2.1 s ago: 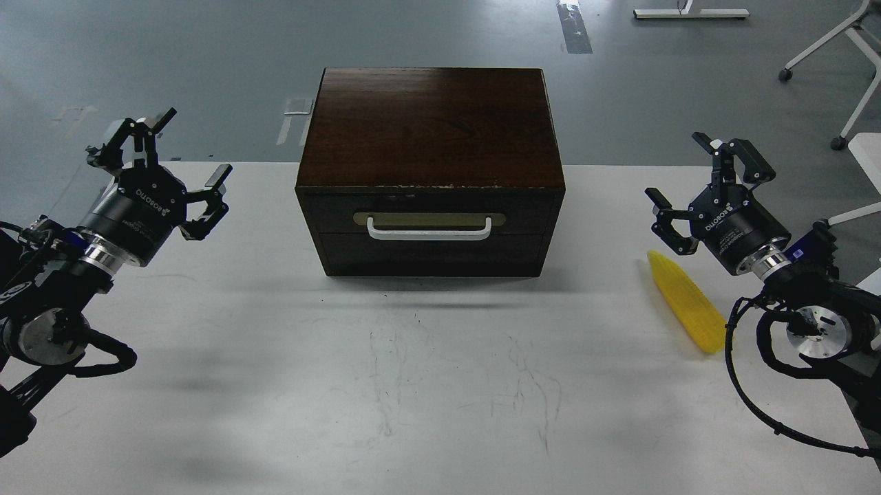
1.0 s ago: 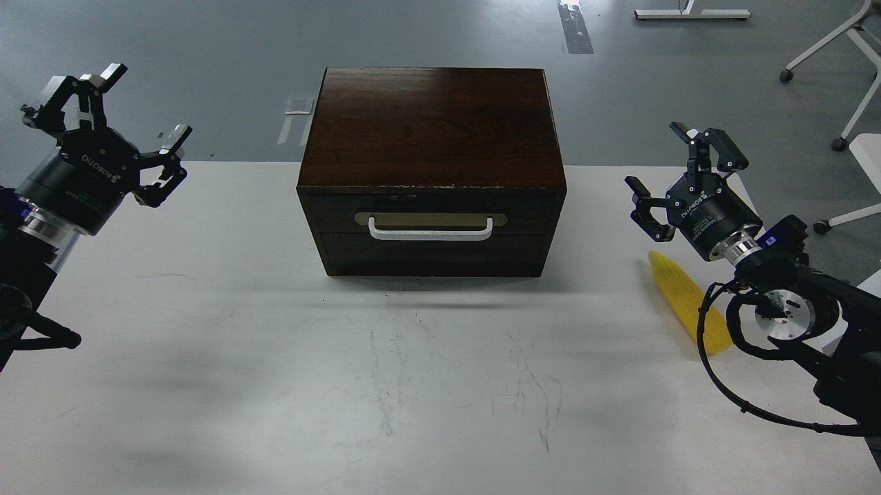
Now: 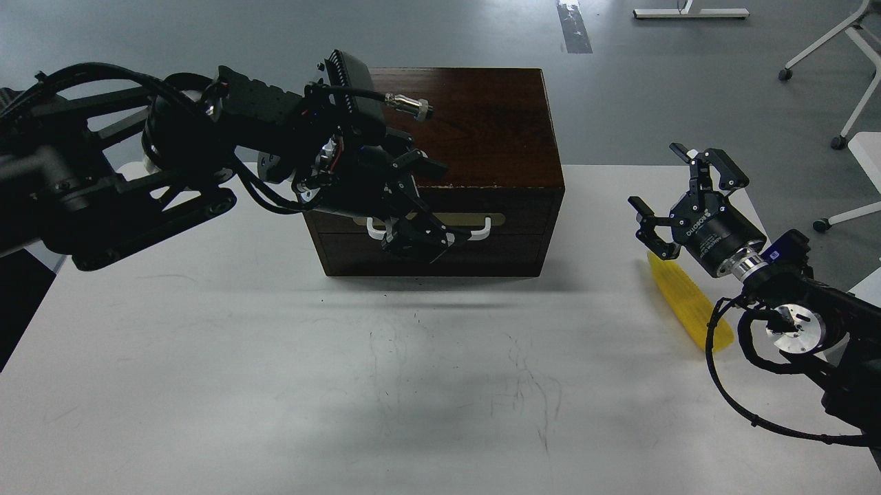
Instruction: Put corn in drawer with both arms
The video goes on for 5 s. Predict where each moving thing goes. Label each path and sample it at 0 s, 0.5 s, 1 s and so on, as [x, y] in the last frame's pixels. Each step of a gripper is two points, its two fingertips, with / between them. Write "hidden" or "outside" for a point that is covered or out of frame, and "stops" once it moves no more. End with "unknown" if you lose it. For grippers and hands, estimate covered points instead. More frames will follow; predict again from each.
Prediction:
wooden drawer with white handle: [431, 190] [431, 190] [431, 190] [431, 190] [431, 190] [431, 190] [431, 191] [431, 199] [433, 213] [432, 241] [429, 247]
robot's left gripper: [471, 236]/[450, 175] [459, 274]/[449, 210] [438, 277]/[428, 219] [439, 278]/[429, 220] [450, 284]/[441, 225] [446, 291]/[438, 233] [449, 298]/[441, 240] [452, 315]/[449, 255] [459, 343]/[461, 279] [463, 371]/[470, 303] [461, 365]/[468, 297]
robot's right gripper: [676, 148]/[637, 196] [680, 148]/[641, 196] [679, 153]/[640, 201] [678, 158]/[640, 206] [679, 160]/[641, 207] [679, 162]/[641, 210] [680, 165]/[642, 213] stops

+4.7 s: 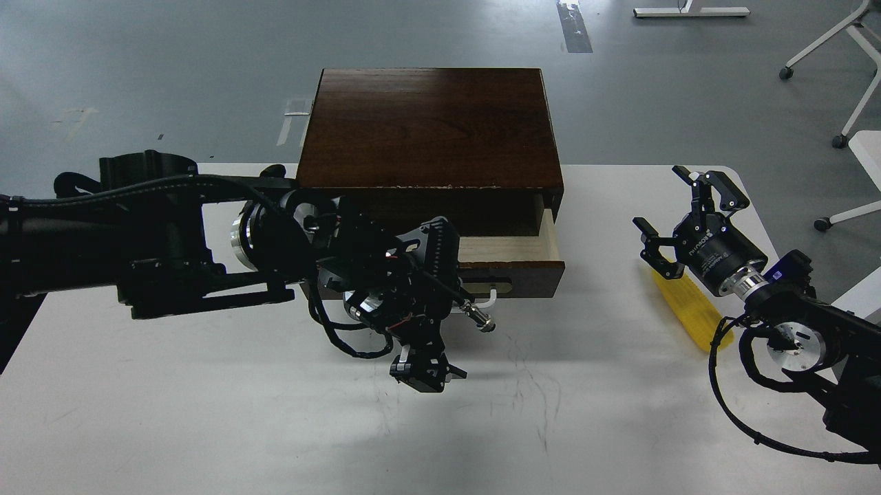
yellow corn cob: [691, 302] [691, 302] [691, 302] [691, 302] [691, 302] [691, 302] [691, 302] [689, 303] [690, 305] [652, 122] [416, 141]
robot's left gripper: [463, 374]/[471, 305] [464, 354]/[472, 286] [516, 283]/[502, 211] outside/[425, 38] [238, 64]/[272, 125] [209, 101]/[250, 154] [219, 102]/[259, 156] [223, 103]/[263, 156] [223, 102]/[263, 156] [220, 100]/[261, 154] [214, 97]/[256, 151]
robot's right gripper: [679, 170]/[641, 217] [679, 171]/[642, 218] [684, 170]/[646, 217] [685, 169]/[647, 216] [745, 143]/[698, 190] [721, 157]/[716, 206] [707, 265]/[750, 267] [674, 300]/[707, 295] [686, 308]/[686, 308] [645, 122]/[645, 122] [430, 146]/[430, 146]

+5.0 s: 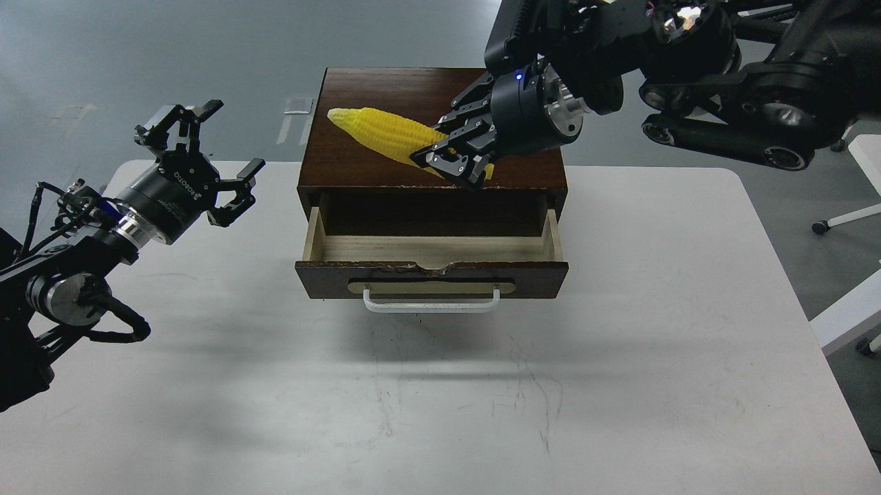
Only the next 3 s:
yellow corn cob: [410, 142] [413, 192] [423, 225] stops
robot's left gripper: [214, 97]/[256, 151] [209, 97]/[251, 151] [207, 98]/[248, 152] [207, 98]/[248, 152] [208, 98]/[249, 152] [219, 106]/[260, 159] [232, 120]/[273, 171]
robot's right gripper: [428, 148]/[428, 148] [427, 217]/[428, 212] [439, 245]/[444, 210] [445, 247]/[451, 206] [416, 120]/[451, 72] [617, 5]/[624, 55] [672, 118]/[640, 167]

